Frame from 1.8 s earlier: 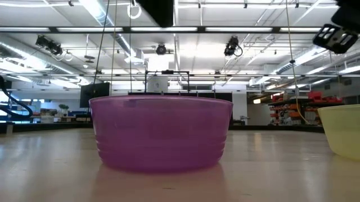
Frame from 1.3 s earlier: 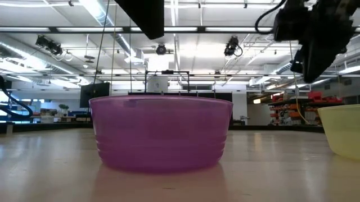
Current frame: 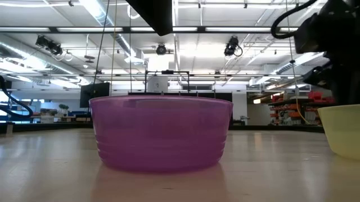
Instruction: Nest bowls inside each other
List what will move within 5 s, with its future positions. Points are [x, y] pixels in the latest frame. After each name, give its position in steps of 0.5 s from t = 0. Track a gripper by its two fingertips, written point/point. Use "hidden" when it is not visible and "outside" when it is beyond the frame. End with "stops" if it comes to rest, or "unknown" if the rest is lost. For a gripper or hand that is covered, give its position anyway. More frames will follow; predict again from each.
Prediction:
yellow bowl: [355, 132] [359, 132] [359, 132] [358, 132] [337, 132] [309, 94] [253, 61] [196, 27] [181, 41] [177, 67] [172, 94]
robot's left gripper: [164, 35]/[168, 33] [166, 33]/[168, 32] [165, 32]/[167, 31] [166, 32]/[168, 31] [161, 26]/[165, 25] [116, 63]/[120, 62] [35, 82]/[35, 82] [43, 76]/[44, 76] outside outside [10, 66]/[11, 66]
robot's right gripper: outside/[347, 116] outside outside/[359, 121] outside/[354, 124] [313, 123]/[313, 123] [277, 90]/[276, 90] [214, 22]/[214, 22] [191, 33]/[191, 33] [186, 69]/[186, 69] [178, 71]/[178, 71] [170, 94]/[170, 94]

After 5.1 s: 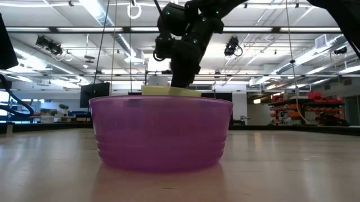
yellow bowl: [172, 99] [172, 101] hidden hidden hidden hidden hidden hidden [176, 109] stops
robot's left gripper: [10, 66]/[11, 66] [17, 64]/[18, 64] [23, 65]/[26, 65] [34, 67]/[36, 67] [78, 76]/[79, 77] [111, 80]/[112, 80] [121, 84]/[124, 84] [139, 110]/[141, 111] [130, 95]/[134, 95] [138, 98]/[144, 98] [145, 104]/[154, 104]
robot's right gripper: [171, 97]/[171, 97] [172, 100]/[172, 100] [173, 99]/[173, 100] [173, 99]/[173, 101] [196, 85]/[195, 87] [225, 18]/[223, 23] [299, 23]/[292, 29] [342, 45]/[332, 51] [345, 48]/[335, 53] stops

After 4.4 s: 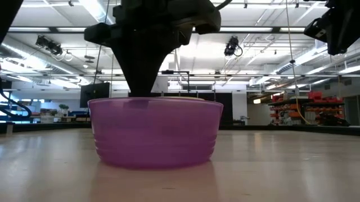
purple translucent bowl: [155, 132] [155, 132] [155, 132] [164, 132] [186, 130] [192, 113] [197, 75] [190, 82] [183, 82] [176, 95] [186, 96]
yellow bowl: [176, 109] [176, 109] [176, 109] [176, 109] [176, 109] [176, 109] [176, 109] [176, 109] [176, 109] [176, 109] [186, 110]
stack of orange, blue and green bowls: hidden hidden hidden hidden hidden hidden [176, 120] [176, 120] [176, 120] [176, 120] [186, 120]
robot's left gripper: [138, 98]/[144, 98] [144, 101]/[153, 101] [147, 107]/[156, 106] [140, 120]/[148, 121] [148, 120]/[149, 120] [156, 99]/[156, 98] [167, 67]/[168, 67] [164, 76]/[165, 76] [162, 76]/[163, 76] [155, 89]/[156, 89] [164, 91]/[164, 91]
robot's right gripper: [345, 48]/[335, 53] [345, 48]/[335, 53] [355, 44]/[343, 50] [359, 43]/[346, 49] [359, 43]/[346, 49] [354, 44]/[342, 49] [354, 48]/[342, 53] outside outside outside outside

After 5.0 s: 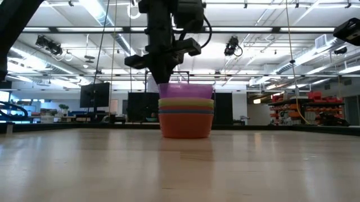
purple translucent bowl: [186, 96] [187, 101] [189, 104] [192, 104] stops
robot's left gripper: [164, 91]/[164, 91] [163, 101]/[164, 101] [168, 97]/[174, 95] [177, 74]/[181, 72] [194, 23]/[196, 20] outside outside outside outside outside outside

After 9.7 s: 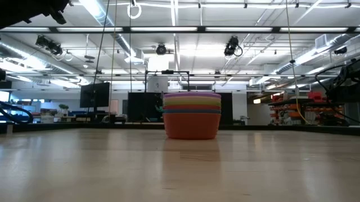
robot's left gripper: outside outside [87, 4]/[87, 4] [97, 33]/[97, 32] [98, 43]/[98, 42] [94, 39]/[93, 37] [92, 44]/[91, 42] [91, 49]/[90, 48] [92, 47]/[90, 45] stops

